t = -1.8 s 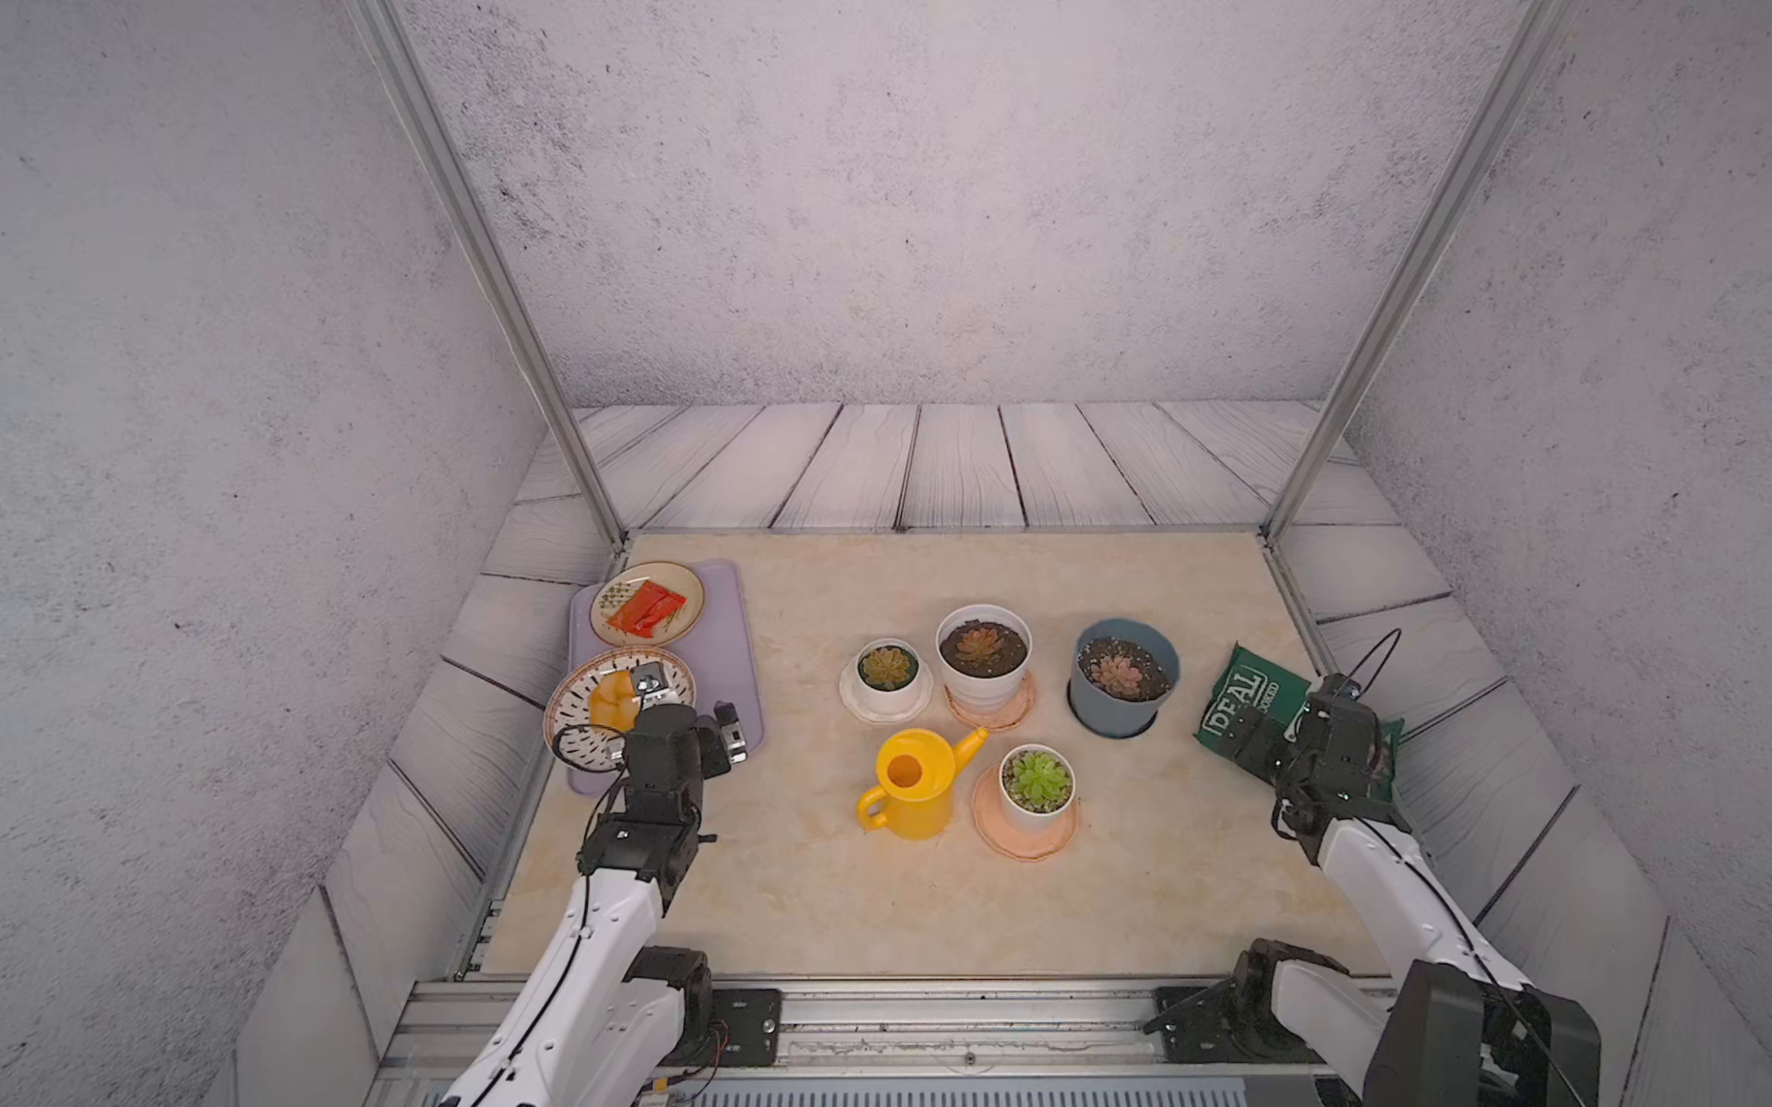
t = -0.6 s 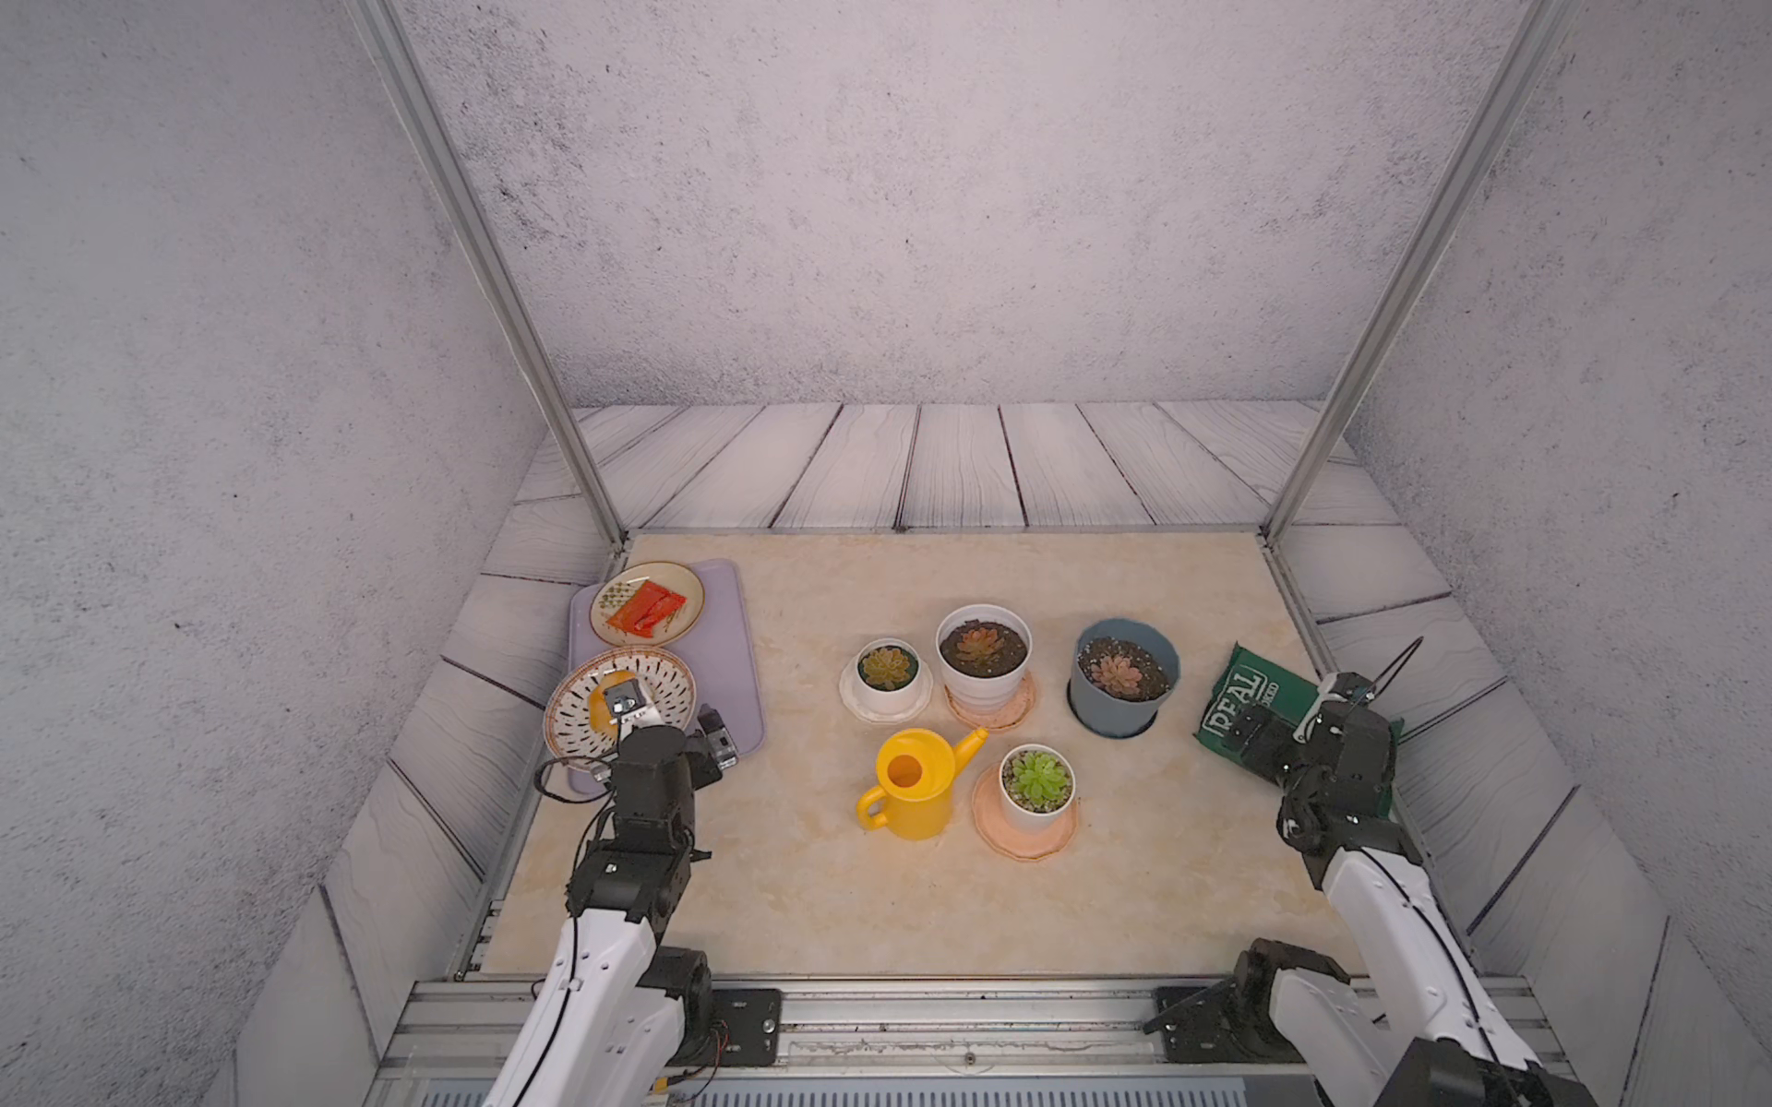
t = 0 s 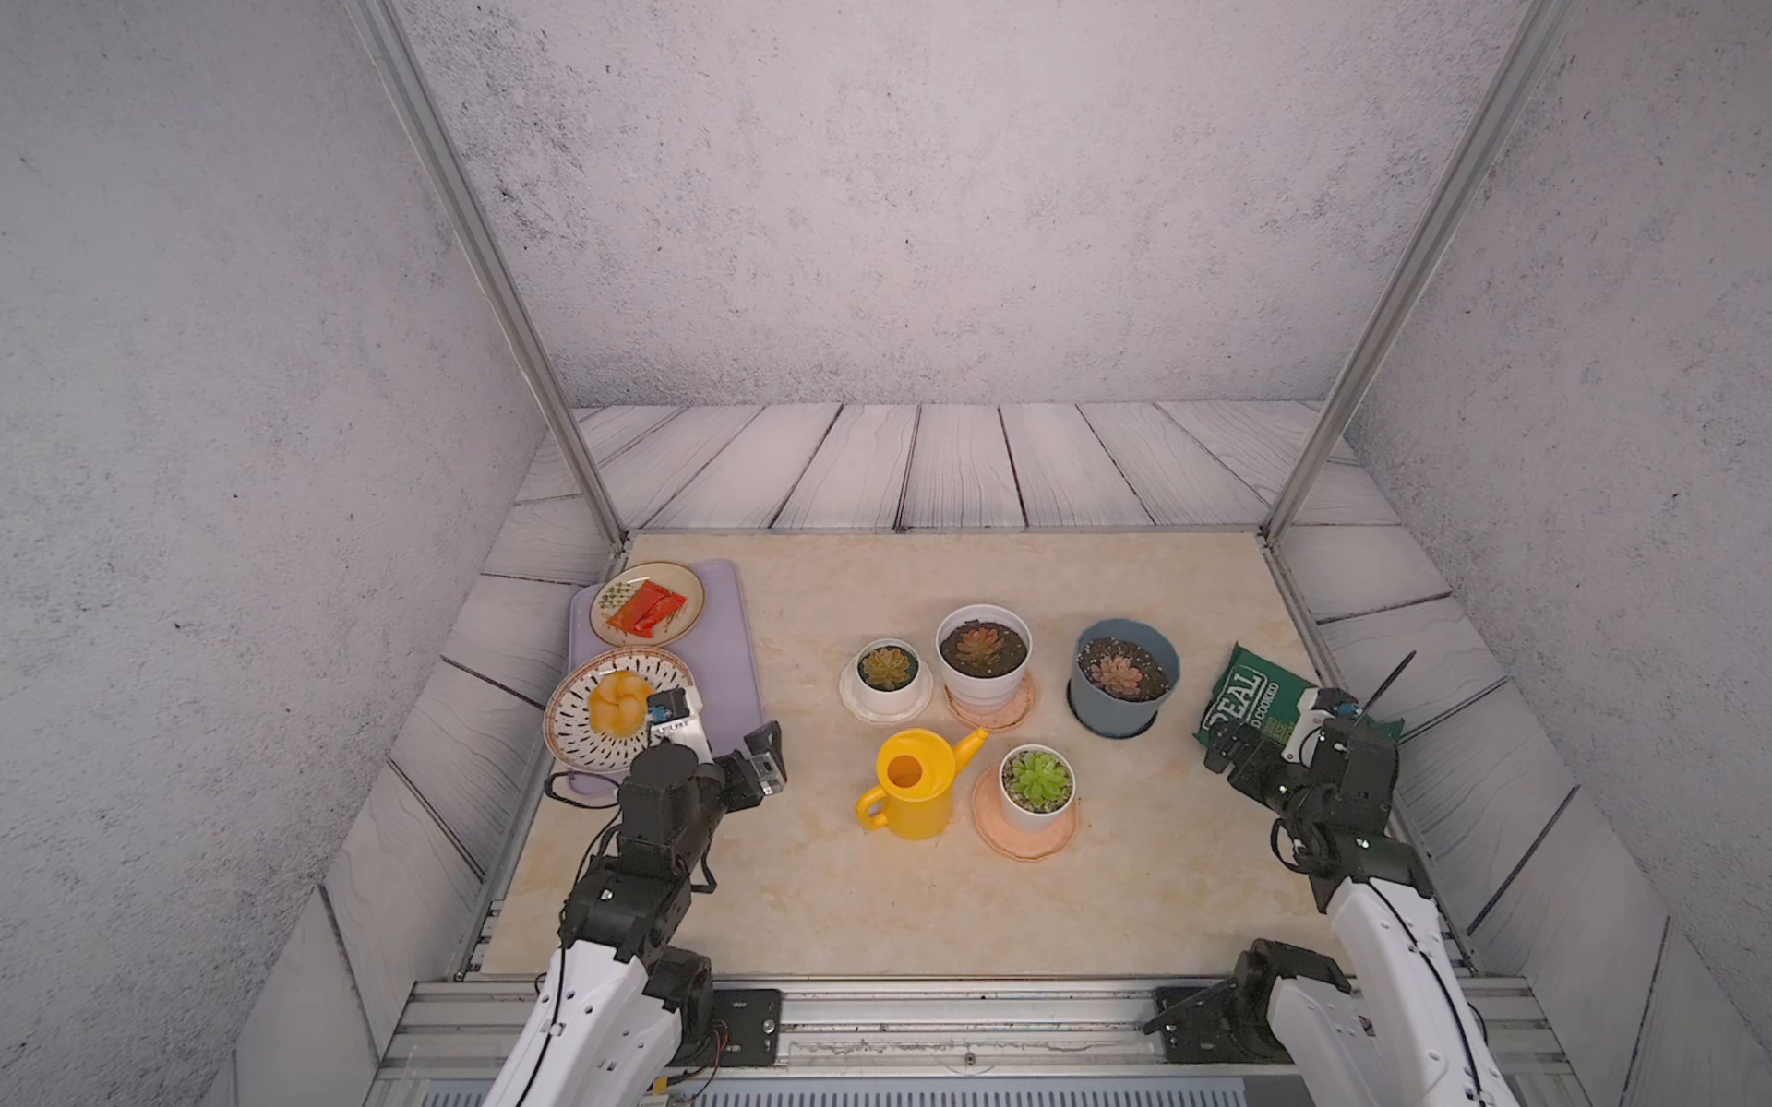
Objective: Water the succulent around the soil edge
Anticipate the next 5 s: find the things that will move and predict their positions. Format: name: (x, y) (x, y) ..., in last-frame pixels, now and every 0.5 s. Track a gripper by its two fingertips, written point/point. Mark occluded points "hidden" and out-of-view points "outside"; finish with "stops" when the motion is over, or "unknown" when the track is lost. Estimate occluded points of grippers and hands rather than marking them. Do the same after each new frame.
yellow watering can: (916, 783) (916, 783) (916, 783) (916, 783) (922, 778) (925, 775) (865, 722) (840, 694) (838, 685) (836, 675) (829, 670)
robot's left gripper: (709, 745)/(777, 727) (790, 781)/(853, 790) (842, 813)/(888, 832) (846, 805)/(874, 813) (862, 792)/(877, 796) (862, 783)/(874, 789) (800, 740)/(814, 744) (758, 696)/(772, 701) (777, 664)/(788, 672) (788, 657)/(797, 666) (790, 643)/(800, 652)

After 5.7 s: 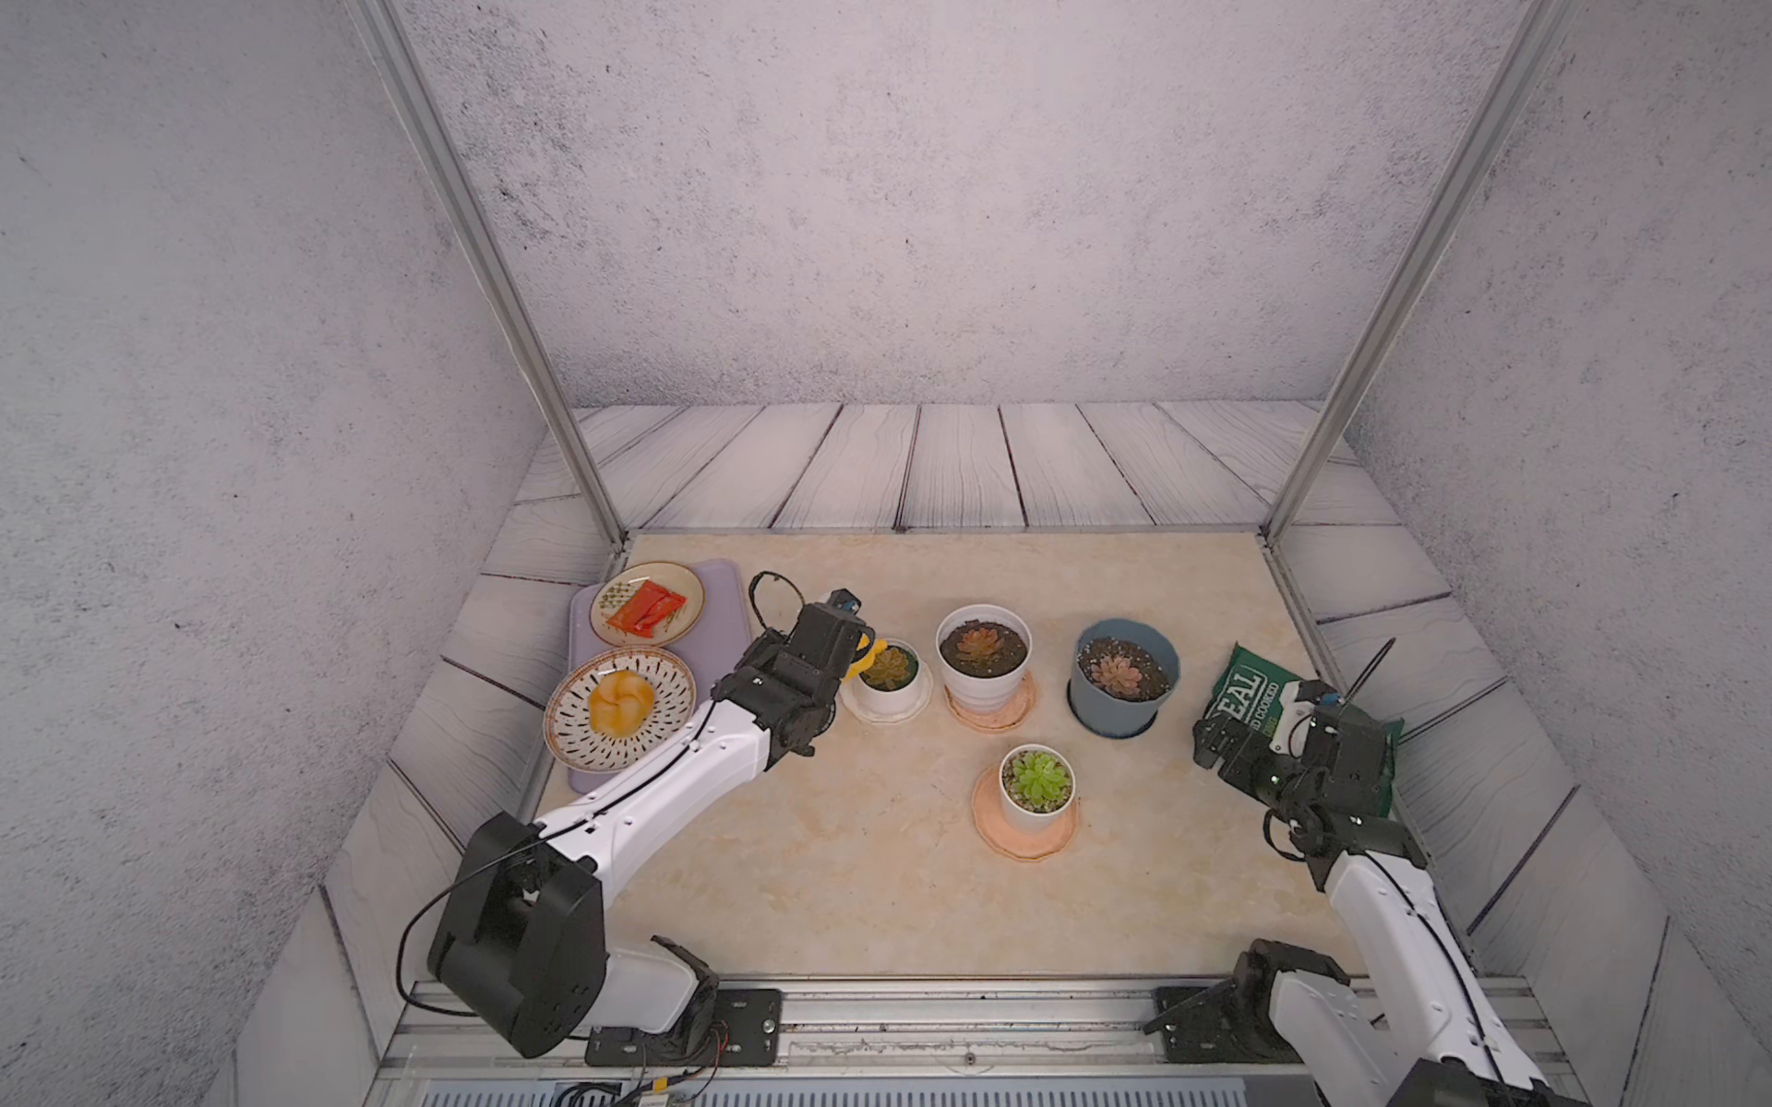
yellow watering can: (820, 661) (808, 661) (803, 664) (800, 673) (804, 683) (808, 692) (812, 700) (826, 693) (836, 674) (842, 653) (820, 648)
robot's left gripper: (768, 648)/(779, 656) (758, 653)/(769, 661) (751, 658)/(763, 665) (746, 673)/(757, 680) (748, 686)/(759, 693) (755, 693)/(766, 701) (755, 697)/(766, 705) (777, 689)/(788, 698) (789, 670)/(799, 678) (787, 649)/(798, 657) (762, 654)/(774, 661)

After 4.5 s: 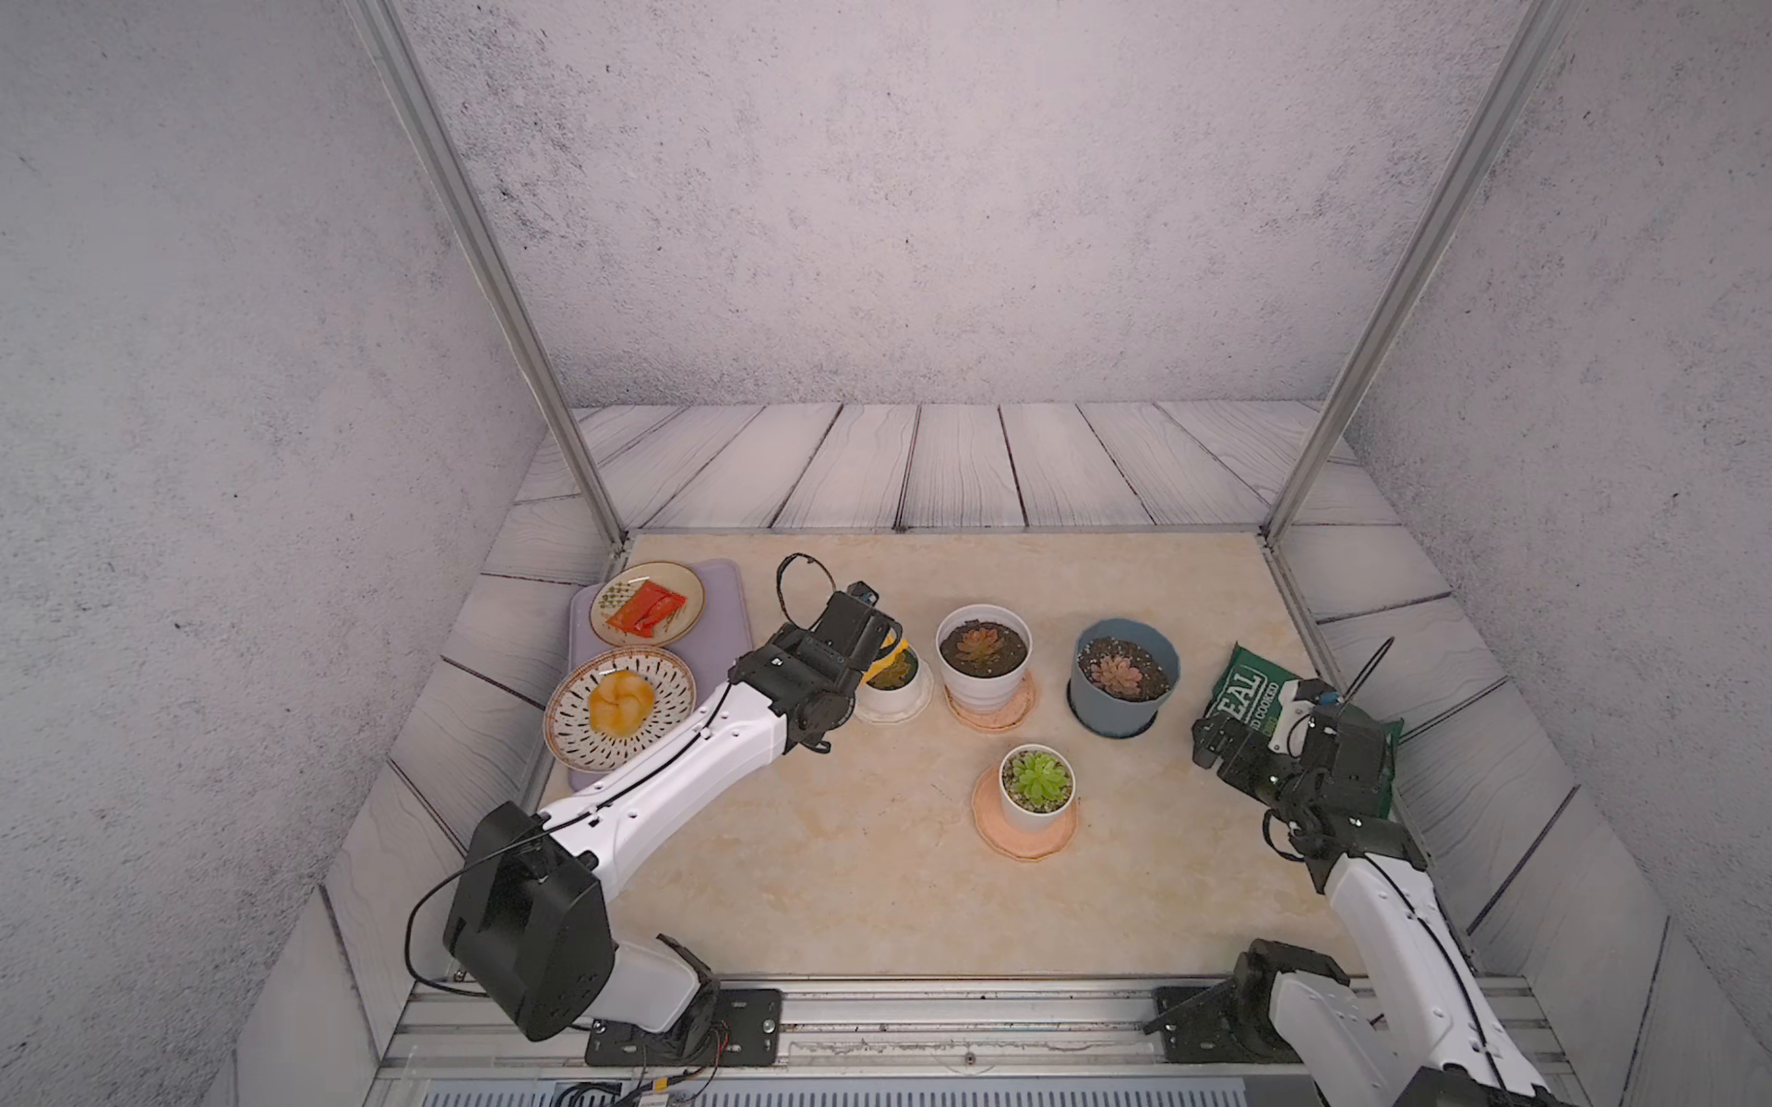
yellow watering can: (842, 653) (820, 648) (806, 650) (844, 638) (880, 624) (914, 607) (939, 601) (952, 603) (959, 610) (964, 604) (954, 597)
robot's left gripper: (787, 649)/(798, 657) (762, 654)/(774, 661) (750, 665)/(763, 670) (762, 661)/(776, 665) (813, 613)/(826, 620) (853, 590)/(864, 599) (864, 585)/(874, 595) (891, 581)/(898, 592) (908, 580)/(913, 592) (921, 566)/(926, 579) (913, 559)/(918, 572)
robot's right gripper: (1197, 721)/(1256, 755) (1197, 721)/(1256, 755) (1197, 721)/(1256, 755) (1197, 719)/(1257, 753) (1197, 719)/(1257, 752) (1208, 678)/(1268, 709) (1210, 653)/(1273, 682) (1158, 638)/(1225, 651) stops

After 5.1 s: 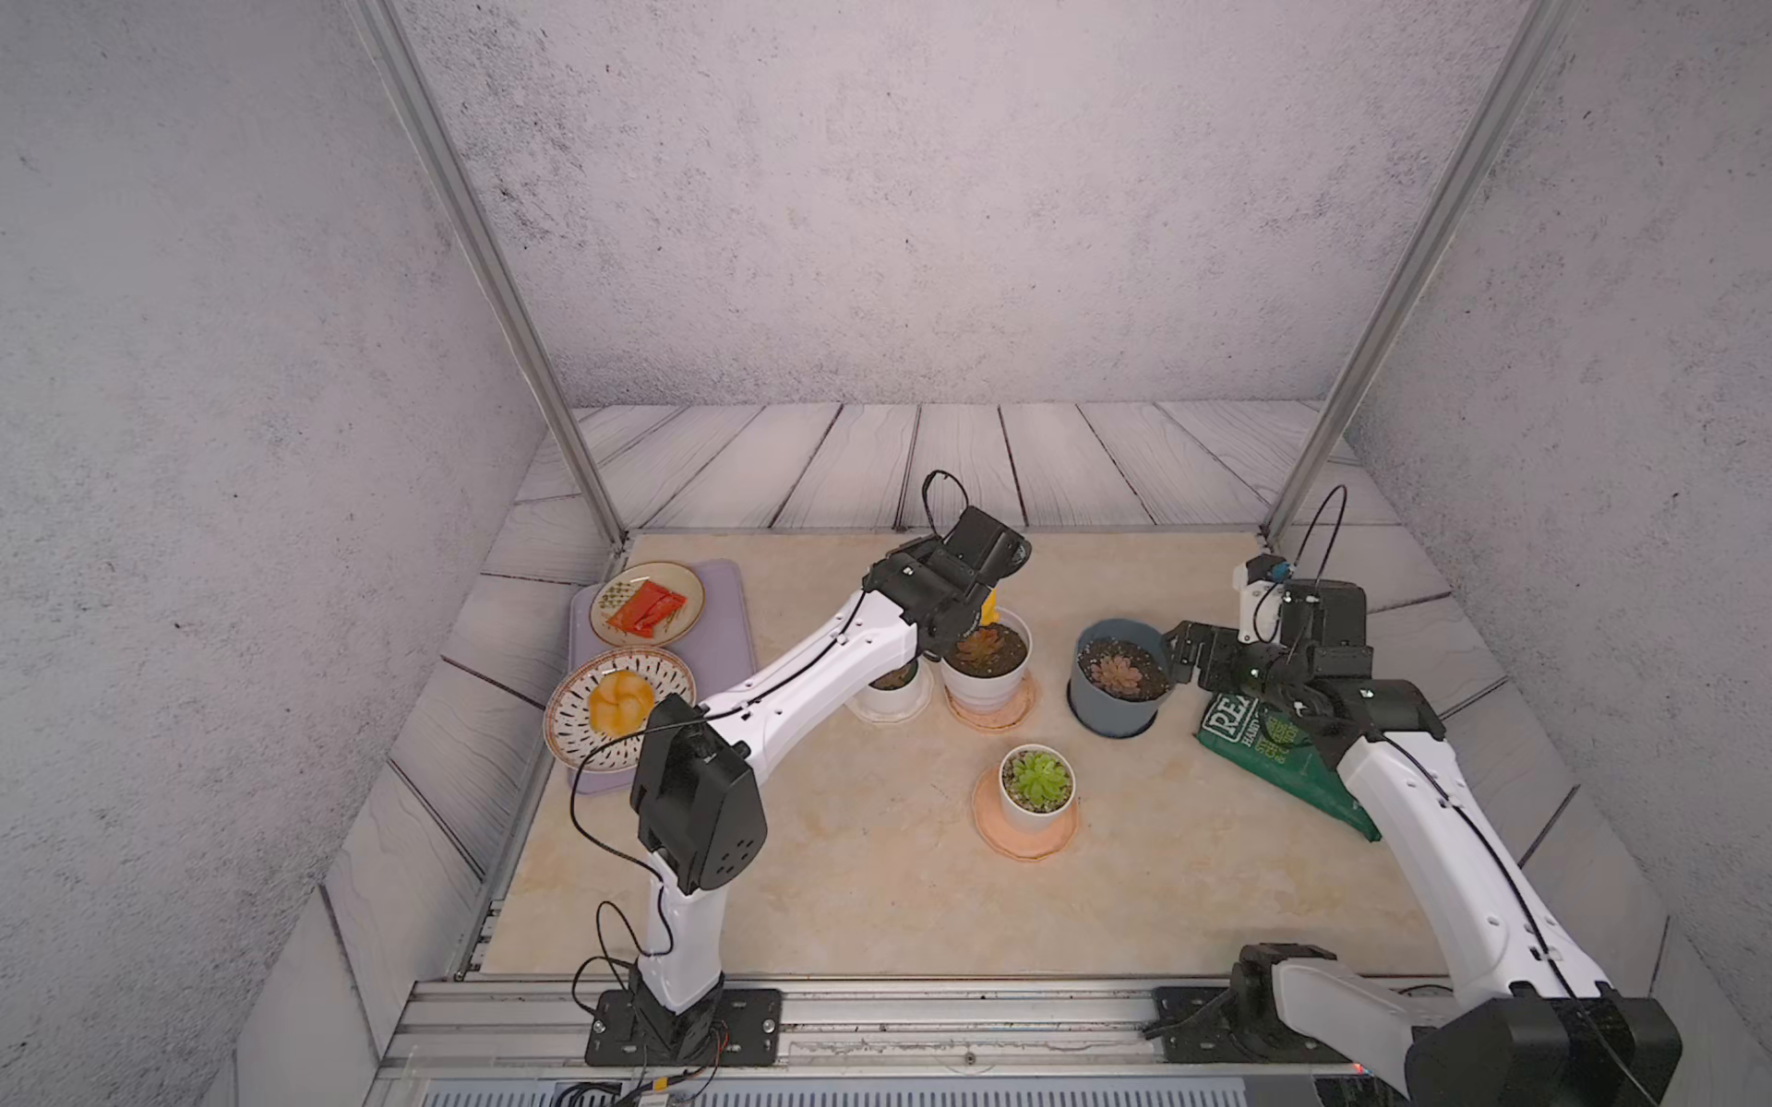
yellow watering can: (952, 595) (939, 595) (919, 603) (908, 617) (921, 625) (939, 624) (959, 617) (968, 601) (958, 584) (944, 576) (980, 576)
robot's left gripper: (909, 559)/(913, 572) (890, 564)/(895, 576) (872, 569)/(876, 582) (865, 584)/(870, 597) (885, 595)/(889, 608) (909, 600)/(912, 613) (929, 588)/(933, 602) (938, 572)/(943, 584) (895, 564)/(903, 575) (869, 569)/(882, 577) (907, 572)/(920, 580)

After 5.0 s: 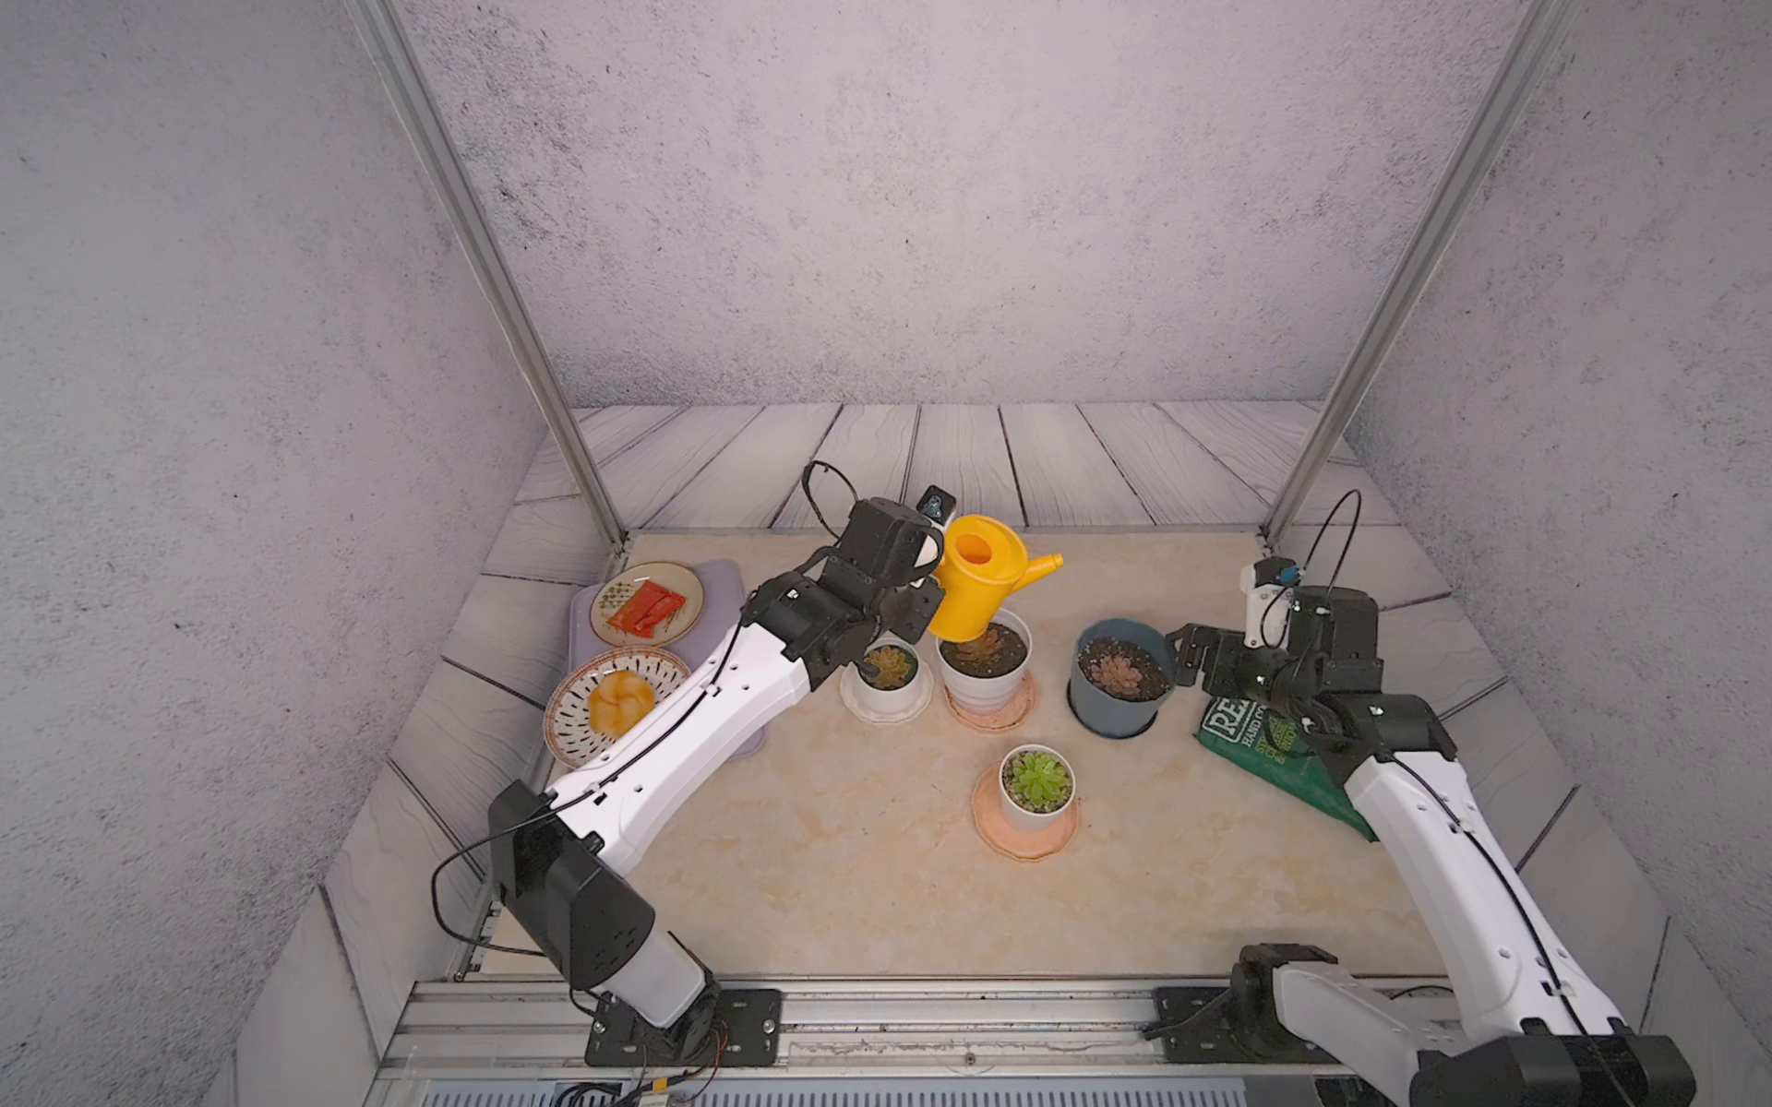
yellow watering can: (980, 576) (1063, 584) (1077, 609) (1083, 613) (1087, 612) (1072, 606) (1060, 603) (1047, 606) (1047, 612) (1047, 620) (1052, 630)
robot's left gripper: (907, 572)/(920, 580) (989, 565)/(1000, 575) (1019, 570)/(1025, 582) (1057, 583)/(1059, 596) (1070, 575)/(1072, 588) (1055, 562)/(1057, 574) (1043, 559)/(1045, 571) (1029, 563)/(1030, 576) (1034, 570)/(1034, 583) (1033, 581)/(1033, 594) (1040, 594)/(1039, 607)
robot's right gripper: (1168, 635)/(1239, 647) (1217, 625)/(1297, 647) (1257, 630)/(1344, 663) (1270, 632)/(1358, 669) stops

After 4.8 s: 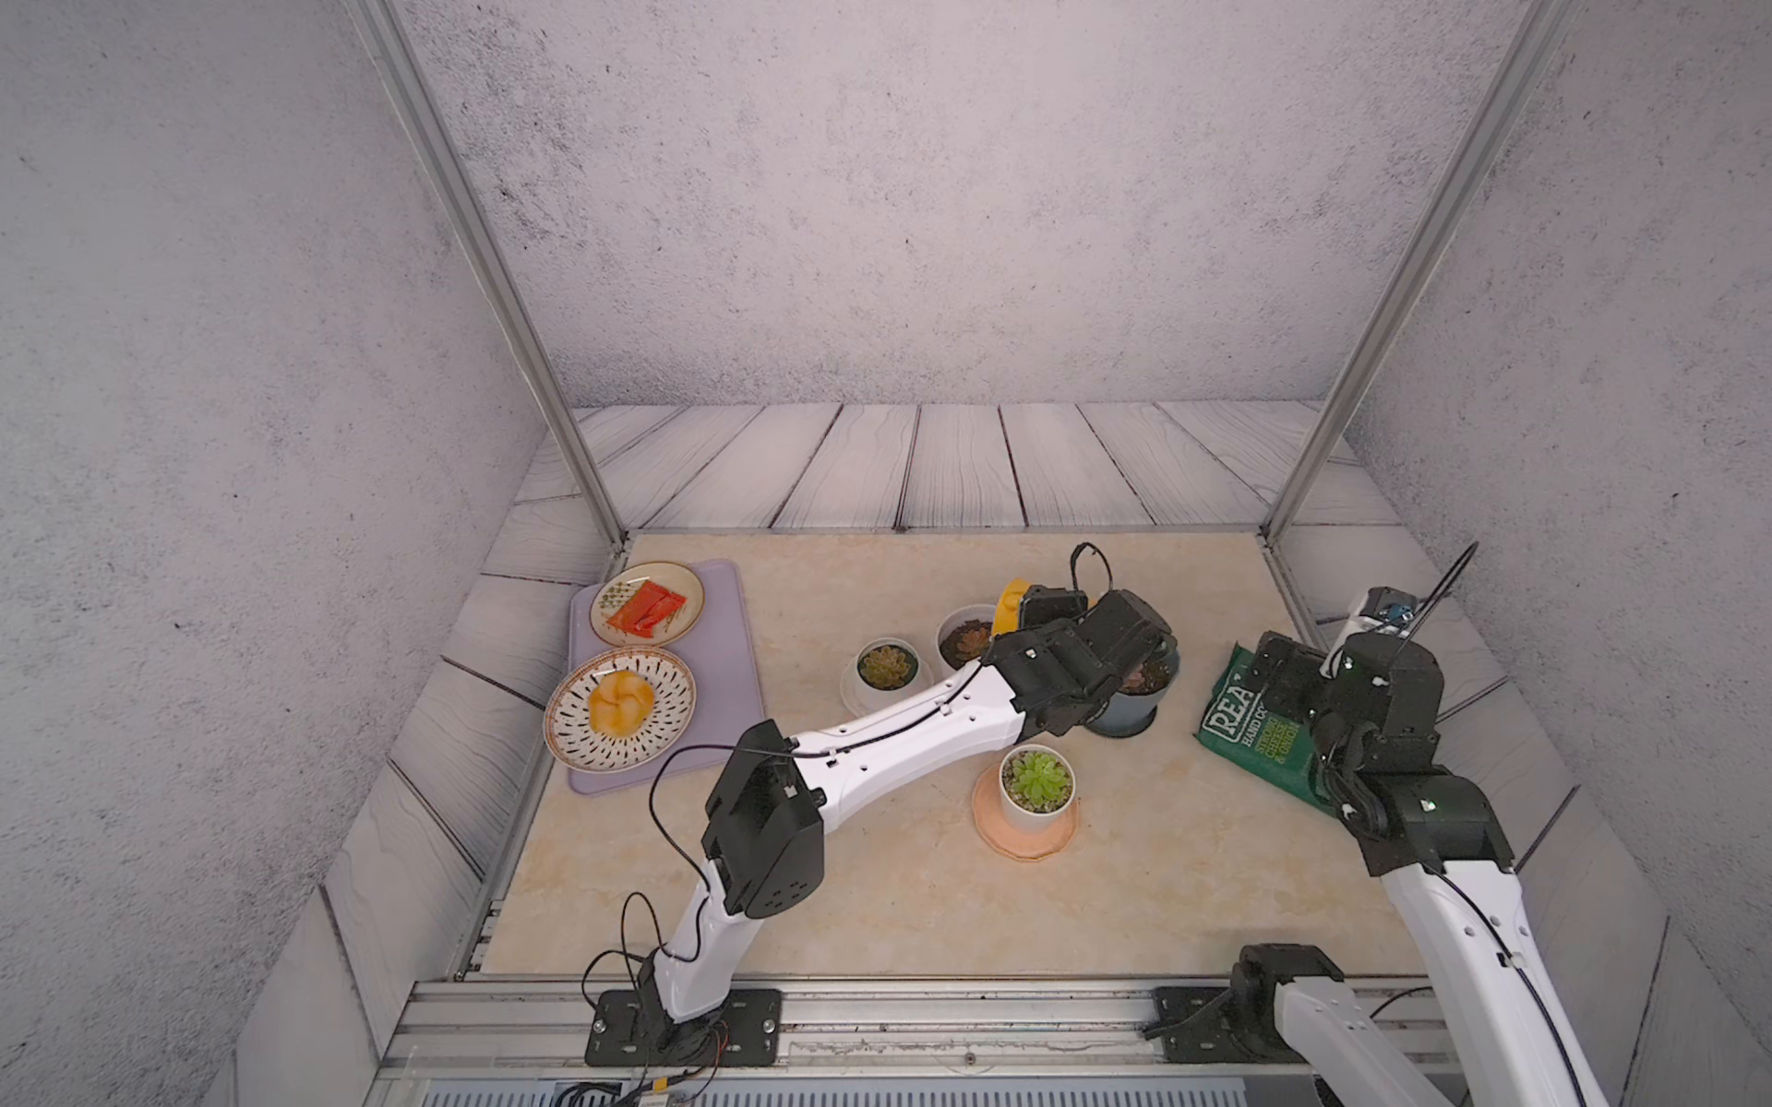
yellow watering can: (1047, 625) (1060, 636) (1079, 645) (1096, 646) (1101, 636) (1102, 625) (1097, 614) (1072, 603) (1049, 619) (1027, 635) (1000, 659)
robot's left gripper: (1038, 590)/(1037, 602) (1052, 605)/(1051, 618) (1076, 609)/(1075, 622) (1095, 612)/(1094, 625) (1109, 600)/(1108, 613) (1095, 588)/(1095, 600) (1088, 572)/(1088, 585) (1064, 562)/(1064, 574) (1041, 555)/(1043, 568) (979, 586)/(986, 598) (893, 671)/(905, 681)
robot's right gripper: (1269, 634)/(1356, 670) (1271, 634)/(1359, 671) (1273, 634)/(1361, 671) (1274, 634)/(1362, 671) (1275, 634)/(1362, 671) (1276, 634)/(1364, 671) (1275, 634)/(1363, 671) (1273, 634)/(1360, 670) (1267, 634)/(1353, 669) (1231, 642)/(1313, 670) (1174, 679)/(1240, 697)

